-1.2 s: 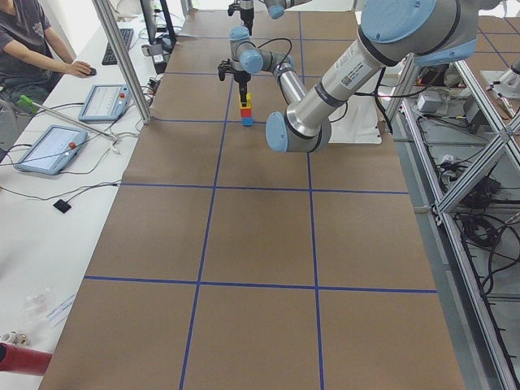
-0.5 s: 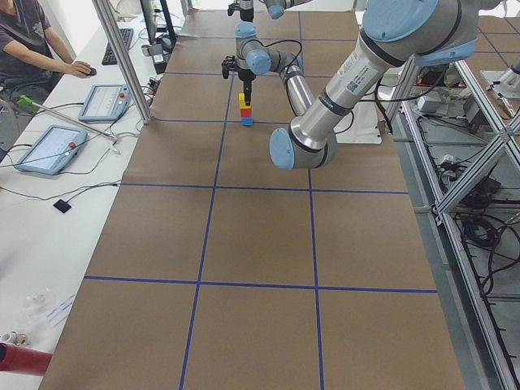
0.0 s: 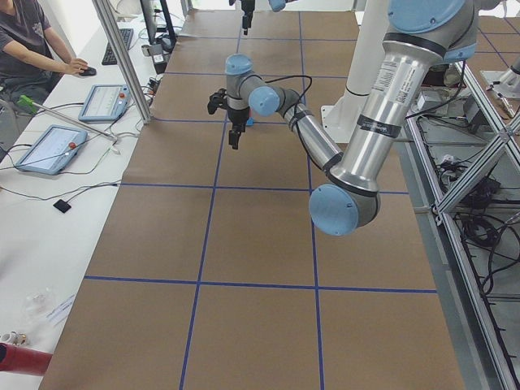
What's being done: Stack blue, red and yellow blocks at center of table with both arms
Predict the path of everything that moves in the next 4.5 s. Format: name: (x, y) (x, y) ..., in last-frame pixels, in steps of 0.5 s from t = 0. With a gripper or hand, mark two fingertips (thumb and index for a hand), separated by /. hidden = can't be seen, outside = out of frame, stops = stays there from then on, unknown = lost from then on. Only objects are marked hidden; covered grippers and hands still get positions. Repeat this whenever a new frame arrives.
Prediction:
human hand on the left: (82, 68)/(88, 71) (81, 68)/(86, 70) (79, 68)/(85, 70) (78, 68)/(83, 70) (66, 54)/(71, 54) (54, 39)/(59, 38) (44, 27)/(49, 26) stops
human hand on the right: (81, 66)/(88, 67) (81, 65)/(87, 66) (80, 65)/(86, 66) (80, 64)/(85, 65) (66, 50)/(69, 52) (53, 36)/(51, 39) (42, 25)/(38, 28) stops
robot's left gripper: (235, 149)/(242, 134) (206, 204)/(220, 185) (195, 249)/(209, 226) (197, 264)/(208, 238) (200, 264)/(210, 237) (204, 266)/(214, 239) (207, 275)/(216, 247) (205, 273)/(214, 245) (212, 271)/(221, 243) (222, 267)/(231, 239)
robot's right gripper: (247, 37)/(251, 30) (256, 24)/(258, 18) (259, 17)/(260, 11) (257, 18)/(258, 12) (258, 19)/(259, 13) (258, 19)/(258, 12) stops

